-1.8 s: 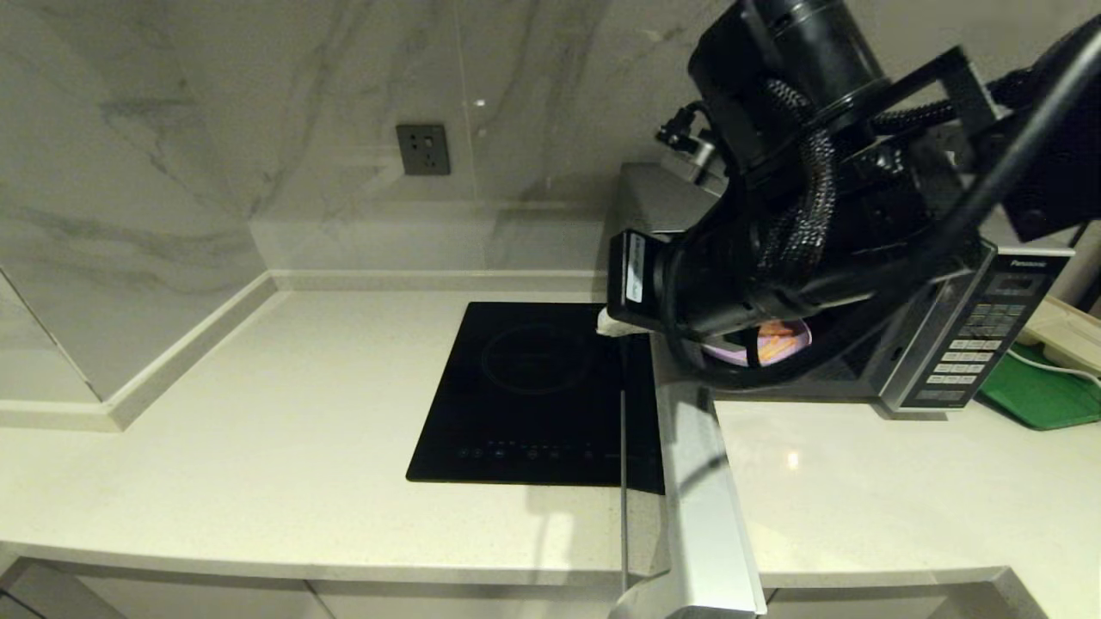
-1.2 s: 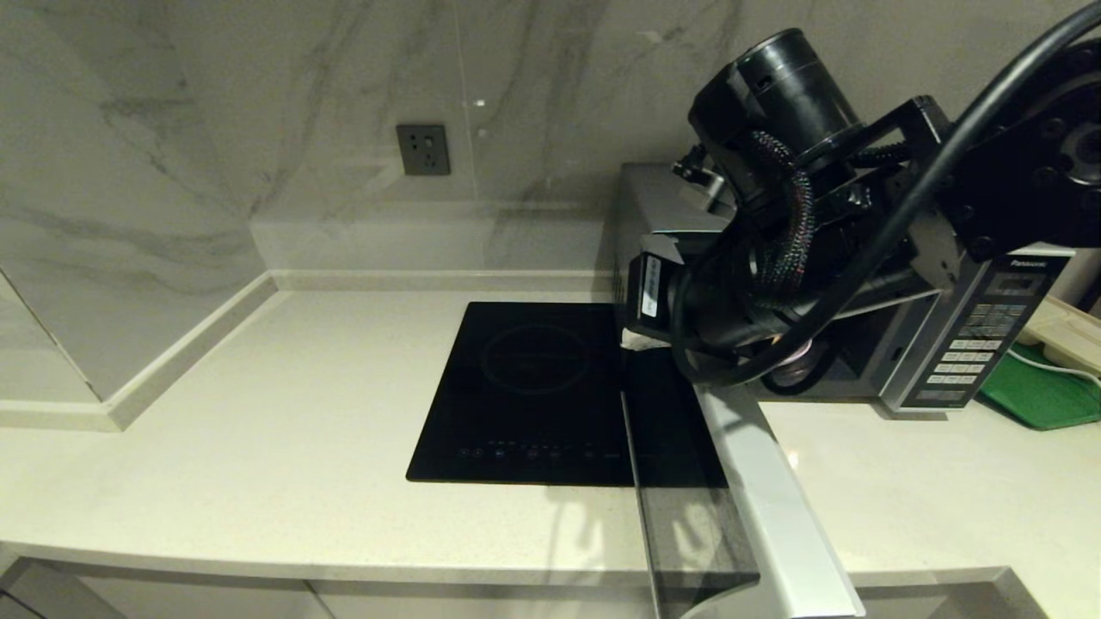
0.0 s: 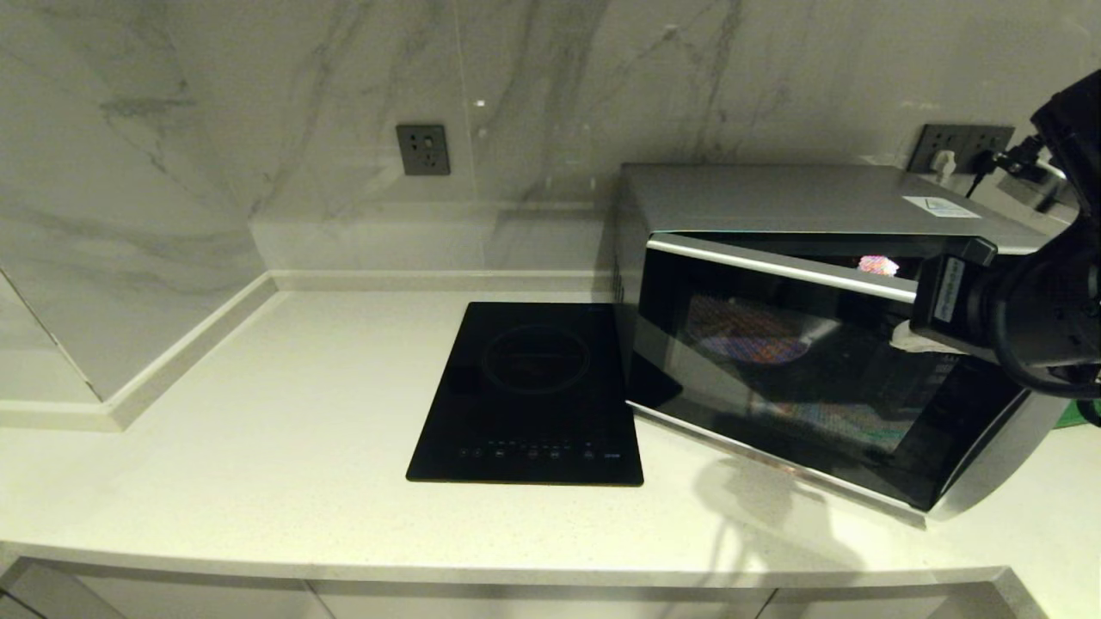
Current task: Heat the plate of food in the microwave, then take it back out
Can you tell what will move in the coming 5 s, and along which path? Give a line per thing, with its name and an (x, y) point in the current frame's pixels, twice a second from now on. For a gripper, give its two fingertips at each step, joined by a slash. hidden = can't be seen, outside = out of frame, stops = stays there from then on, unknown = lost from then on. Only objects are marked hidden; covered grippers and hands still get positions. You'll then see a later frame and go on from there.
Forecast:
microwave door: (838, 371) (828, 357) (819, 342) (822, 347) (817, 341) (806, 332) (798, 328) stops
robot's right gripper: (879, 331)/(882, 332) (951, 315)/(953, 316) (990, 297)/(992, 299) (1018, 288)/(1020, 289) (996, 306)/(998, 308) (961, 300)/(963, 302) (943, 288)/(945, 290) (953, 324)/(955, 325) (1062, 411)/(1063, 413) (1056, 519)/(1056, 521) (990, 490)/(990, 491)

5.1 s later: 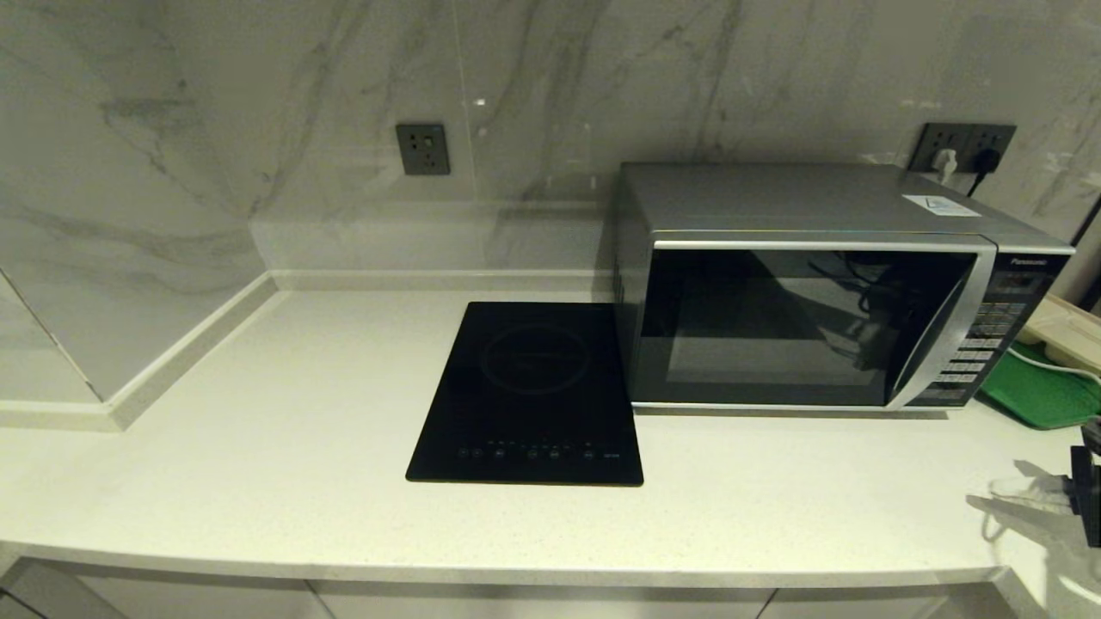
robot's right gripper: (975, 477)/(976, 478) (966, 440)/(966, 441) (964, 427)/(964, 428) (954, 403)/(954, 404) (933, 395)/(933, 396) (928, 392)/(929, 393) (928, 394)/(928, 395) (931, 390)/(932, 391) (942, 401)/(942, 402) (1012, 409)/(1013, 410) (1097, 333)/(1099, 333)

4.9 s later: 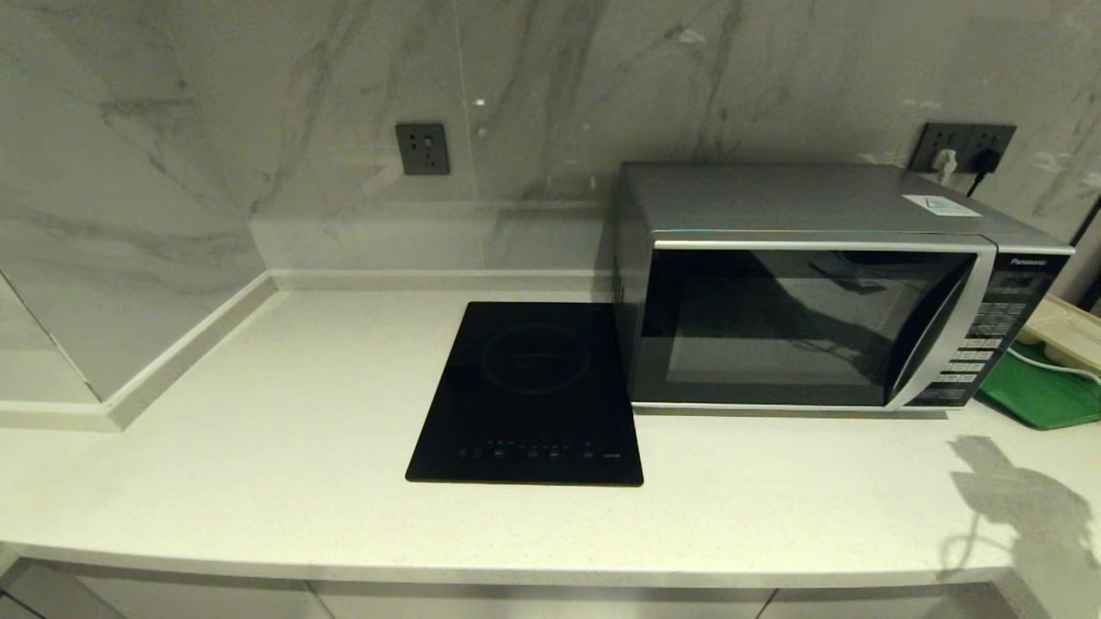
robot's right gripper: (1095, 348)/(1096, 349) (1091, 267)/(1094, 266) outside outside outside outside outside outside outside outside outside

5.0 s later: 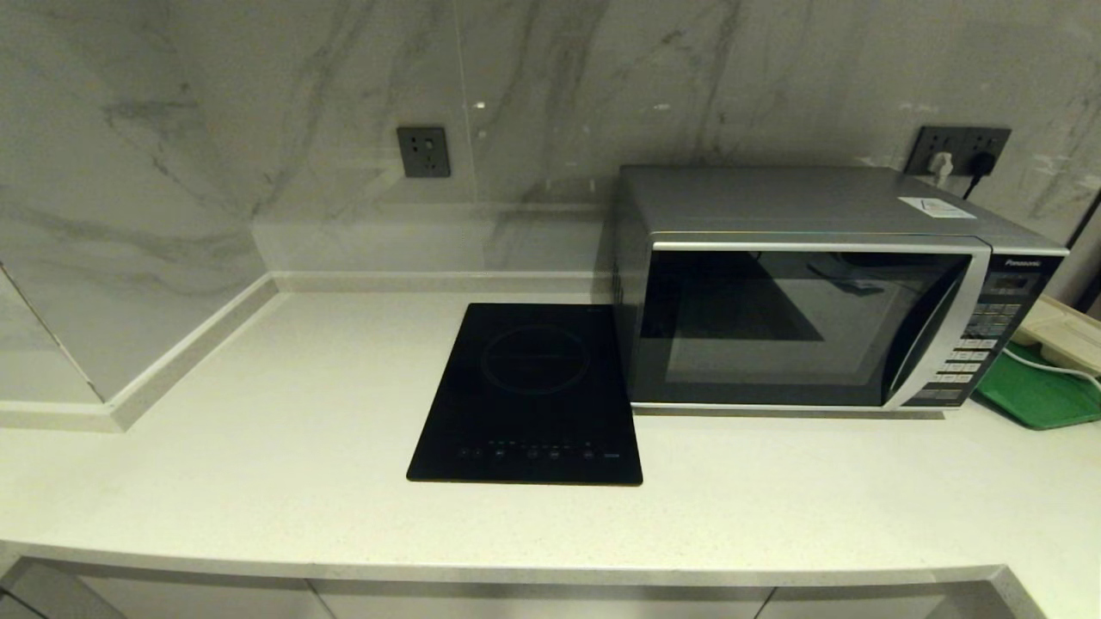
robot's right gripper: outside outside outside (1031, 349)/(1049, 351) (956, 365)/(1040, 368) (898, 359)/(991, 363) (868, 349)/(959, 356) (880, 343)/(970, 355) (908, 339)/(998, 354) (909, 338)/(998, 357) (912, 343)/(999, 367)

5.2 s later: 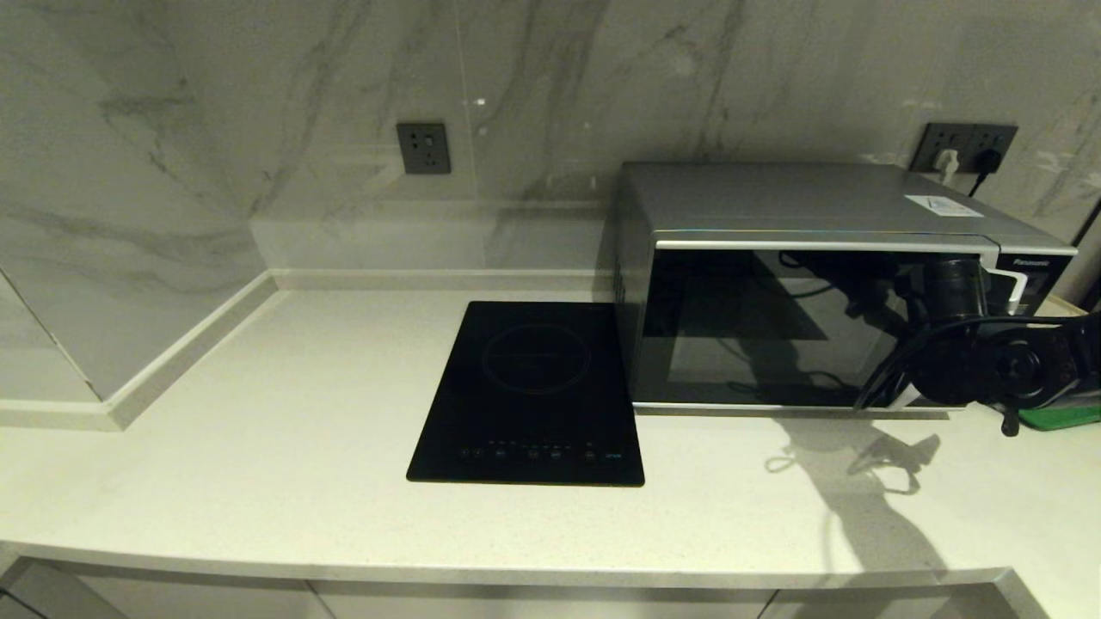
microwave door: (796, 327) (796, 327) (796, 327) (796, 327) (796, 327) (796, 327) (801, 327) (805, 328) (820, 338) stops
robot's right gripper: (914, 345)/(1002, 371) (923, 358)/(1016, 386) (891, 354)/(985, 379) (876, 334)/(962, 358) (889, 336)/(974, 361) (903, 335)/(989, 362) (920, 330)/(1009, 358) (932, 339)/(1023, 372) (949, 349)/(1048, 385) (870, 351)/(953, 376) (887, 324)/(903, 329)

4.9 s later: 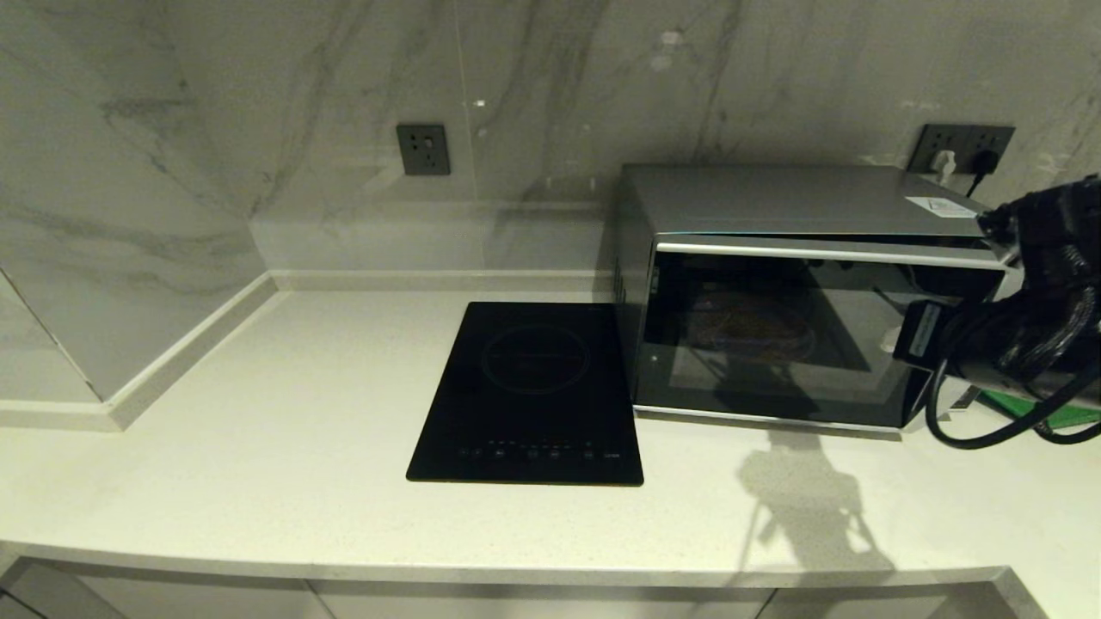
microwave door: (815, 337) (815, 337) (815, 337) (815, 337) (815, 338) (826, 348) (850, 380) (859, 413) (852, 437) (842, 448) (824, 456)
robot's right gripper: (870, 332)/(906, 342) (938, 238)/(940, 239) (906, 228)/(907, 229) (907, 223)/(909, 225) (913, 240)/(915, 241) (928, 251)/(930, 253) (983, 244)/(985, 246) (997, 256)/(999, 257) (948, 360)/(950, 360) (920, 431)/(922, 431) (912, 466)/(912, 465)

